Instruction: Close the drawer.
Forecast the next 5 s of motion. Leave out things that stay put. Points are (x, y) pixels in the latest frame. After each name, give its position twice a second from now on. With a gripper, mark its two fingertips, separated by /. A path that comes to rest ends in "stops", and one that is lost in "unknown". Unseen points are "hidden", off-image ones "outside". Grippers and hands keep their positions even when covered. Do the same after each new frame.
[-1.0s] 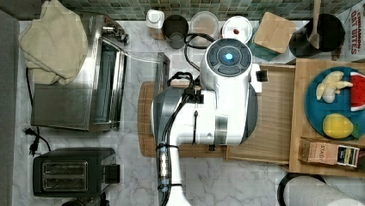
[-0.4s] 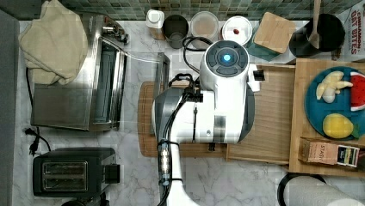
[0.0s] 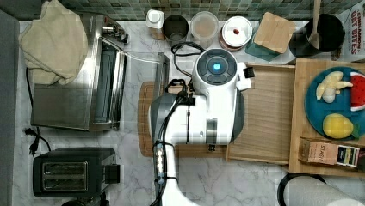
wooden drawer with black handle: (258, 112) (258, 112) (258, 112) (258, 112) (258, 112) (264, 112) (281, 113) (300, 114) (313, 115) (319, 115) (319, 115)
gripper: (213, 98)/(208, 95) (207, 96)/(203, 95) (202, 101)/(197, 100) (206, 111)/(201, 110) (210, 108)/(206, 107) (221, 107)/(216, 107) (235, 109)/(230, 109) (271, 113)/(266, 113) (281, 116)/(276, 116) stops

